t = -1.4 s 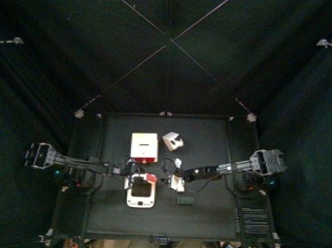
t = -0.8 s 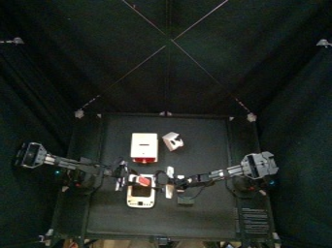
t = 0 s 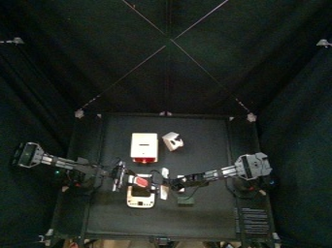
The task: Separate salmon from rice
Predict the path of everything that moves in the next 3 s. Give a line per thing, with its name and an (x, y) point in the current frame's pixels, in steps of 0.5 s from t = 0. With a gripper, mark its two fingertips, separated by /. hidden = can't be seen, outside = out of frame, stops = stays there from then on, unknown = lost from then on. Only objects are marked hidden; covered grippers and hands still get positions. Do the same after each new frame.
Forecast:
robot's right gripper: (148, 191)/(149, 179) (145, 186)/(147, 175) (144, 187)/(146, 175) (144, 186)/(145, 177) (146, 185)/(147, 178) (146, 185)/(147, 178) (149, 184)/(150, 177)

